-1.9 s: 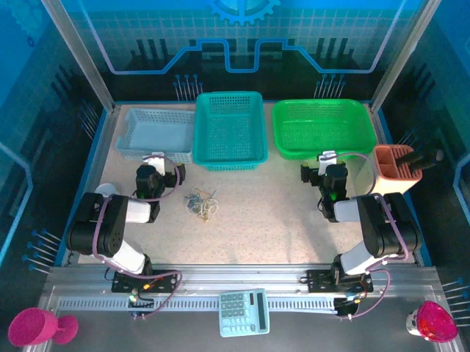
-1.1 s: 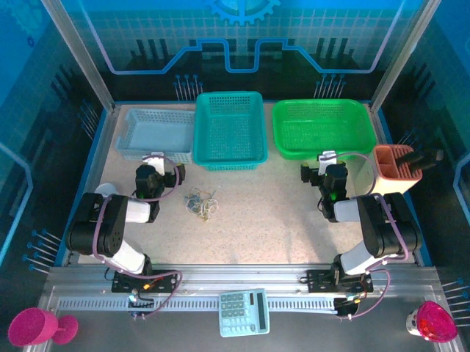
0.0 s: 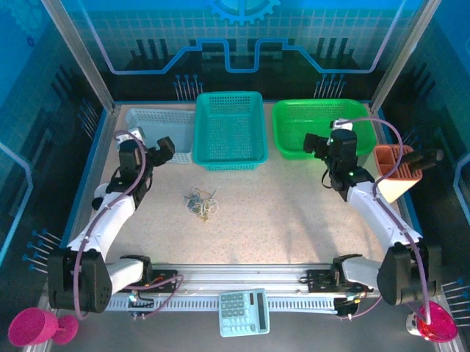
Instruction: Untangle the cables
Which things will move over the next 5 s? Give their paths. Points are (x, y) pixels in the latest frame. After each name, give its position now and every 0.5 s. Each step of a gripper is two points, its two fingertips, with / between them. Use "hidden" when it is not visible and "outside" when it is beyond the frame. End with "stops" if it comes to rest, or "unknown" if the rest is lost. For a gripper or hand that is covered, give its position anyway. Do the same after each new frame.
teal plastic basket: (230, 131) (230, 131) (230, 131) (238, 127) stops
thin blue cable: (197, 203) (197, 203) (197, 203) (197, 203) (197, 203) (197, 203) (198, 203) (209, 205) (228, 206) stops
thin blue cable: (198, 203) (198, 203) (198, 203) (198, 203) (198, 203) (199, 203) (199, 203) (209, 205) (229, 206) stops
thin white cable: (203, 206) (203, 206) (203, 206) (203, 206) (203, 206) (204, 206) (204, 206) (214, 208) (234, 209) stops
thin yellow cable: (205, 207) (205, 207) (205, 207) (205, 207) (205, 207) (205, 207) (206, 208) (216, 209) (235, 210) stops
thin yellow cable: (203, 204) (203, 204) (203, 204) (203, 204) (203, 204) (203, 204) (203, 205) (214, 206) (233, 207) stops
robot's left gripper: (142, 151)/(166, 141) (161, 168)/(181, 155) (189, 164)/(208, 152) (203, 145)/(221, 132) (201, 134)/(221, 123) (183, 182)/(203, 171) (179, 197)/(200, 185) (199, 202)/(220, 194) (218, 192)/(239, 184) (192, 189)/(213, 182) (201, 199)/(211, 196)
robot's right gripper: (312, 136)/(339, 141) (239, 181)/(262, 175) (228, 178)/(251, 177) (236, 158)/(258, 161) (228, 165)/(250, 164) (221, 208)/(237, 203) (220, 214)/(236, 208) (242, 199)/(260, 195) (247, 199)/(265, 195) (236, 202)/(249, 197) (233, 201)/(245, 197)

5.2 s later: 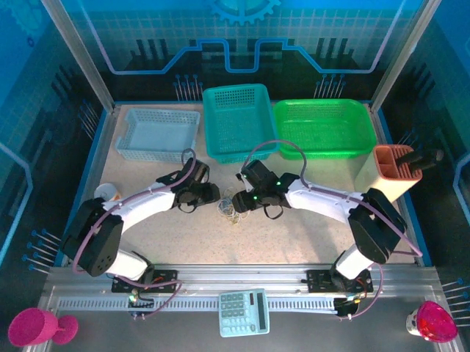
thin blue cable: (228, 206) (228, 206) (228, 206) (228, 206) (228, 202) (228, 193) (232, 186) (240, 184) (245, 173) (243, 167) (236, 157)
thin blue cable: (229, 206) (229, 206) (229, 206) (229, 206) (229, 203) (229, 195) (233, 190) (241, 191) (246, 185) stops
thin white cable: (234, 209) (233, 209) (233, 209) (233, 209) (232, 205) (231, 197) (233, 193) (239, 198) (244, 194) stops
thin yellow cable: (235, 210) (234, 210) (234, 210) (234, 210) (234, 209) (233, 204) (235, 199) (243, 202) (246, 199) stops
thin yellow cable: (233, 207) (233, 207) (233, 207) (233, 207) (233, 206) (232, 201) (234, 196) (242, 199) (245, 196) stops
robot's left gripper: (208, 198)/(217, 196) (214, 198)/(221, 197) (218, 197)/(220, 196) (218, 199)/(218, 199) (218, 191)/(219, 191) (225, 176)/(225, 176) (231, 170)/(231, 170) (237, 165)/(237, 165) (240, 141)/(240, 141) (239, 132)/(239, 132) (221, 105)/(221, 105)
robot's right gripper: (237, 205)/(249, 200) (239, 205)/(251, 200) (236, 203)/(248, 199) (234, 206)/(246, 202) (233, 206)/(244, 203) (237, 206)/(252, 202) (230, 196)/(249, 187) (231, 186)/(242, 183) (237, 197)/(252, 194) (241, 200)/(252, 198) (243, 202)/(251, 200)

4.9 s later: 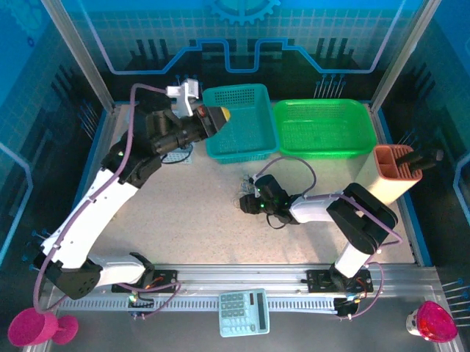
thin blue cable: (240, 161) (222, 141) (228, 147) (227, 154) (240, 156) (239, 141) (232, 128) (225, 122) (220, 122) (215, 123) (217, 130)
thin blue cable: (247, 185) (238, 175) (235, 175) (227, 181) (245, 192) (251, 189) (250, 180) (247, 177) (245, 178) (242, 180) (243, 186)
thin white cable: (246, 192) (241, 186) (236, 183) (227, 188) (245, 200) (251, 201) (252, 194) (253, 189) (254, 189) (254, 190) (257, 195)
thin yellow cable: (248, 198) (245, 196) (236, 190) (228, 189) (246, 203) (252, 207) (256, 205) (262, 202) (264, 201) (266, 199) (269, 199)
thin yellow cable: (247, 194) (242, 190) (236, 187) (228, 187) (246, 201) (251, 204) (254, 198) (256, 194) (256, 193) (256, 193) (257, 197)
robot's left gripper: (228, 113)/(228, 113) (191, 76)/(192, 76) (211, 92)/(211, 92) (228, 101)/(228, 101) (232, 93)/(232, 92) (222, 66)/(222, 66) (194, 36)/(194, 36) (183, 21)/(183, 21) (154, 3)/(154, 3) (145, 5)/(145, 5) (185, 54)/(185, 54)
robot's right gripper: (243, 202)/(251, 200) (242, 202)/(252, 200) (240, 198)/(259, 192) (226, 174)/(246, 165) (227, 174)/(235, 171) (241, 192)/(249, 190) (247, 200)/(256, 198) (255, 201)/(256, 201) (260, 199)/(261, 199) (262, 197)/(263, 197) (256, 196)/(265, 196)

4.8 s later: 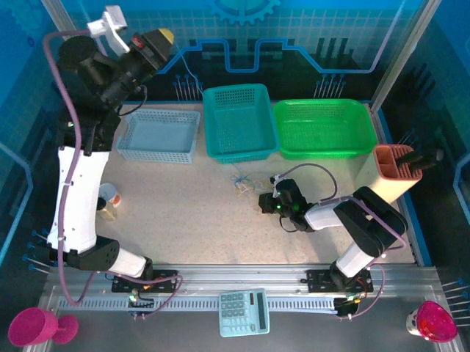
thin blue cable: (212, 123) (224, 140) (235, 151) (240, 154) (240, 154) (241, 151) (242, 131) (236, 93) (196, 77) (174, 88) (171, 112)
thin blue cable: (241, 181) (245, 192) (255, 198) (261, 199) (261, 198) (261, 198) (263, 197) stops
thin white cable: (255, 191) (261, 201) (270, 205) (275, 205) stops
thin yellow cable: (267, 198) (272, 200) (277, 200) (279, 197) (281, 191) (282, 194) (282, 200) stops
thin yellow cable: (256, 192) (259, 204) (268, 208) stops
robot's left gripper: (169, 34)/(169, 34) (196, 66)/(196, 66) (219, 85)/(219, 85) (220, 91)/(220, 91) (217, 93)/(217, 93) (217, 94)/(217, 94) (213, 62)/(213, 62) (193, 9)/(193, 9) (167, 15)/(167, 14) (144, 9)/(145, 9) (142, 47)/(142, 47)
robot's right gripper: (260, 198)/(262, 198) (252, 194)/(269, 191) (250, 175)/(270, 168) (250, 174)/(271, 166) (255, 171)/(278, 161) (254, 168)/(275, 158) (253, 187)/(272, 181) (257, 192)/(275, 189) (259, 192)/(275, 190) (257, 188)/(275, 186) (258, 184)/(276, 181)

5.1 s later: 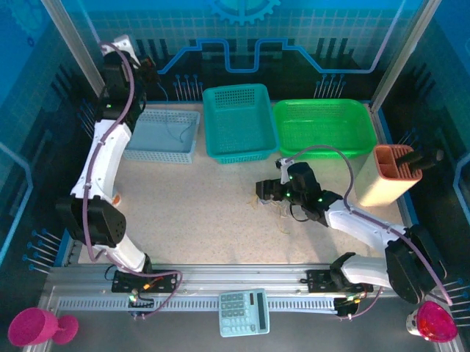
thin blue cable: (172, 117) (173, 129) (173, 137) (171, 139) (171, 139) (171, 139) (171, 139) (171, 139) (170, 137) (164, 135) (159, 133)
robot's left gripper: (146, 59)/(146, 59) (154, 108)/(156, 107) (135, 109)/(153, 100) (145, 117)/(163, 106) (176, 161)/(191, 153) (183, 169)/(193, 162) (185, 167)/(194, 161) (188, 163)/(193, 160) (189, 156)/(189, 156) (169, 123)/(169, 123) (155, 140)/(164, 134)
robot's right gripper: (258, 185)/(277, 181) (261, 183)/(280, 180) (263, 179)/(282, 177) (266, 179)/(284, 177) stops

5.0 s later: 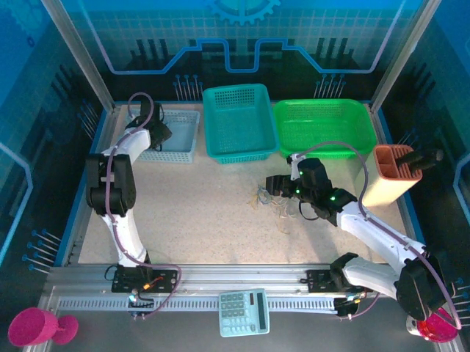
thin yellow cable: (281, 202) (282, 200) (281, 205) (280, 215) (280, 219) (280, 219) (280, 219) (280, 219) (276, 198) (273, 147) (264, 124)
robot's left gripper: (156, 140)/(163, 134) (150, 124)/(170, 109) (180, 125)/(200, 114) (200, 151)/(220, 143) (212, 166)/(232, 161) (212, 165)/(233, 159) (212, 163)/(233, 158) (211, 164)/(232, 158) (211, 163)/(231, 157) (213, 160)/(233, 155) (210, 154)/(230, 149)
robot's right gripper: (269, 180)/(286, 178) (268, 179)/(286, 177) (275, 160)/(279, 160) (276, 151)/(280, 150) (284, 204)/(300, 205) (280, 234)/(294, 234) (275, 240)/(288, 239) (279, 239)/(283, 239) (274, 220)/(275, 220) (271, 161)/(272, 161) (260, 137)/(261, 137)

